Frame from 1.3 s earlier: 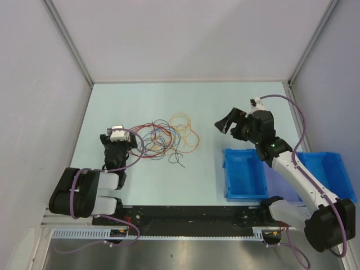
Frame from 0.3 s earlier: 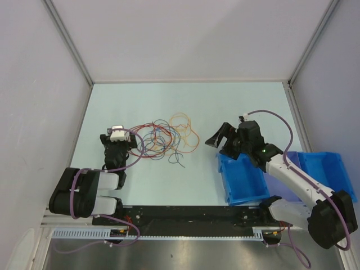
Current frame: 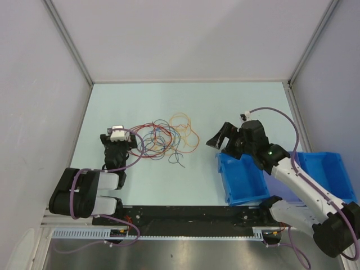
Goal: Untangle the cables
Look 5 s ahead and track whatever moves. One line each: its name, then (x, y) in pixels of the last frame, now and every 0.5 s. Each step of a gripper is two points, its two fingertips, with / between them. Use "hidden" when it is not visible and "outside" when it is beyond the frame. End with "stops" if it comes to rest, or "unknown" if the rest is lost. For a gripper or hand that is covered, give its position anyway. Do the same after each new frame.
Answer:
orange cable: (176, 139) (176, 139) (176, 139) (176, 139) (176, 139) (176, 139) (176, 139) (167, 98) (167, 75) (178, 126) (178, 143)
robot's left gripper: (112, 133)/(131, 132) (110, 109)/(125, 98) (124, 135)/(140, 126) (127, 142)/(142, 134) (136, 136)/(149, 131) (150, 133)/(158, 131) (154, 134)/(156, 134) (155, 93)/(155, 93) (134, 41)/(134, 41) (170, 126)/(170, 126) (168, 149)/(168, 149)
robot's right gripper: (207, 143)/(221, 151) (197, 162)/(211, 165) (210, 153)/(222, 158) (199, 169)/(212, 170) (194, 170)/(208, 170) (194, 171)/(208, 171) (195, 171)/(208, 171) (195, 170)/(209, 170) (198, 166)/(211, 165) (206, 146)/(218, 145) (200, 144)/(212, 149)

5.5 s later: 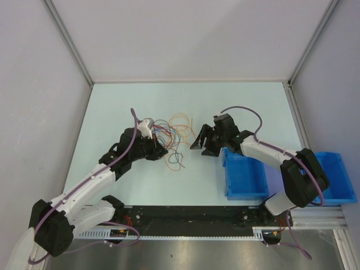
orange cable: (178, 145) (178, 146) (178, 149) (178, 151) (176, 149) (187, 139) (213, 130) (256, 130) (300, 144) (316, 153) (304, 149)
robot's left gripper: (168, 151)/(168, 151) (169, 153)/(169, 153) (168, 159)/(168, 159) (169, 160)/(169, 160) (158, 157)/(172, 161) (142, 147)/(160, 149) (141, 148)/(159, 150) (141, 148)/(159, 151) (142, 149)/(160, 152) (145, 151)/(163, 154) (147, 152)/(165, 156)
robot's right gripper: (191, 148)/(202, 153) (186, 143)/(196, 153) (183, 142)/(191, 153) (185, 145)/(185, 145) (184, 134)/(184, 134) (188, 117)/(188, 117) (212, 106)/(212, 106) (265, 103)/(265, 103) (328, 111)/(328, 111) (358, 122)/(358, 122) (335, 110)/(335, 110)

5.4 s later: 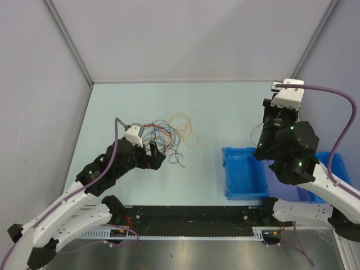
orange cable: (262, 133) (251, 149) (253, 100) (279, 100) (265, 100) (259, 115) (257, 128) (254, 144) (250, 160) (245, 168) (240, 168)
robot's left gripper: (147, 152)/(165, 156) (147, 152)/(165, 156) (146, 152)/(164, 156) (150, 152)/(167, 156) (157, 150)/(173, 155) (155, 150)/(172, 154) (151, 152)/(168, 156) (151, 154)/(167, 158) (151, 156)/(168, 159) (153, 156)/(170, 159) (156, 155)/(172, 159)
robot's right gripper: (286, 99)/(286, 99) (260, 101)/(260, 101) (272, 87)/(272, 87) (272, 93)/(272, 93) (281, 72)/(281, 72) (268, 90)/(268, 90) (269, 97)/(269, 97) (260, 125)/(260, 125) (255, 145)/(255, 145) (249, 159)/(249, 159) (239, 165)/(245, 168)

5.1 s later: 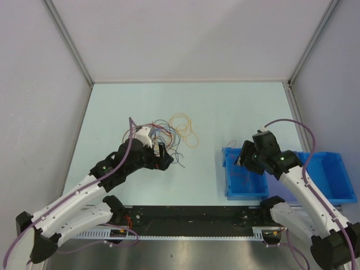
light blue cable: (161, 139) (161, 139) (161, 139) (161, 139) (161, 139) (163, 124) (167, 96) (170, 121) (176, 150) (182, 162) (187, 166)
robot's left gripper: (156, 155)/(173, 159) (157, 155)/(173, 159) (155, 149)/(172, 150) (155, 143)/(170, 142) (157, 140)/(167, 139) (162, 137)/(162, 137) (163, 92)/(163, 92) (160, 97)/(160, 97) (172, 145)/(172, 145) (183, 152)/(183, 152) (189, 157)/(189, 157)
robot's right gripper: (235, 164)/(247, 168) (235, 154)/(247, 158) (230, 150)/(242, 154) (227, 150)/(239, 153) (227, 150)/(239, 152) (227, 150)/(239, 152) (228, 149)/(239, 151) (229, 150)/(240, 152) (222, 152)/(232, 153) (205, 155)/(213, 152) (198, 159)/(206, 153)

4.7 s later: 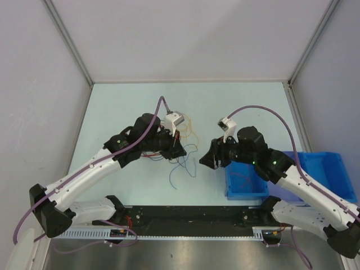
light blue cable: (184, 164) (189, 168) (192, 169) (189, 170) (188, 166) (213, 143) (240, 122) (263, 105) hidden hidden hidden
robot's left gripper: (186, 154)/(186, 154) (190, 158)/(190, 158) (192, 160)/(192, 160) (192, 160)/(192, 160) (186, 152)/(197, 164) (176, 144)/(190, 156) (165, 146)/(181, 156) (159, 152)/(175, 162) (155, 153)/(171, 163) (155, 154)/(170, 163) (160, 159)/(175, 170)
robot's right gripper: (200, 161)/(208, 156) (199, 155)/(208, 149) (197, 153)/(203, 149) (195, 156)/(196, 155) (200, 151)/(200, 151) (213, 121)/(213, 121) (245, 96)/(245, 96) (294, 93)/(294, 93) (335, 110)/(335, 110) outside outside

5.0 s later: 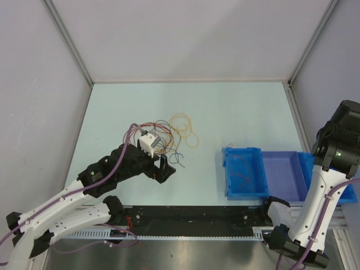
robot's left gripper: (160, 158)/(175, 169) (160, 159)/(175, 171) (159, 158)/(175, 169) (153, 155)/(172, 162) (158, 146)/(177, 149) (170, 152)/(187, 153) (175, 160)/(189, 161) (179, 160)/(191, 161) (177, 159)/(190, 159) (181, 157)/(185, 157) (183, 156)/(183, 156)
robot's right gripper: outside outside (357, 128)/outside (313, 113)/(332, 129) (269, 113)/(284, 123) (234, 127)/(249, 131) (228, 131)/(244, 134) (228, 132)/(244, 135) (228, 133)/(244, 136) (227, 136)/(243, 138) (227, 137)/(243, 139)

